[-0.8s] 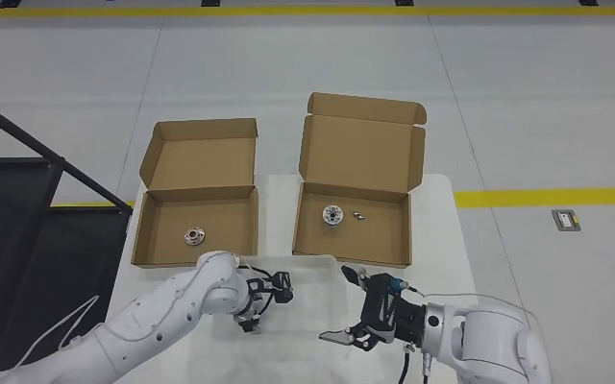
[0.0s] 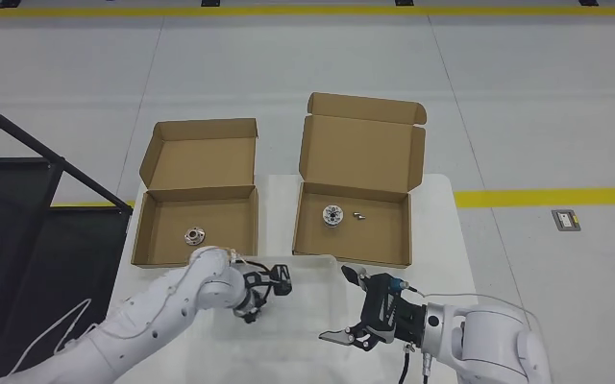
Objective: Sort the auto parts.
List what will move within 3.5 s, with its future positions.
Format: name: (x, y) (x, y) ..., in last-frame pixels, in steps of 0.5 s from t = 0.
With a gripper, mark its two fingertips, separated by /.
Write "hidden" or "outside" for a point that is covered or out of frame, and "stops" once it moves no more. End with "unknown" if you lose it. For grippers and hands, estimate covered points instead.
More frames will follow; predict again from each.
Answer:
small dark and silver auto part: (255, 313) (229, 262) (191, 238) (193, 226) (188, 220) (195, 223) (206, 227) (218, 232)
robot's left gripper: (260, 310)/(260, 312) (235, 262)/(236, 265) (197, 234)/(199, 237) (208, 232)/(209, 235) (188, 211)/(189, 213) (207, 224)/(208, 226) (215, 226)/(216, 228) (224, 233)/(227, 238)

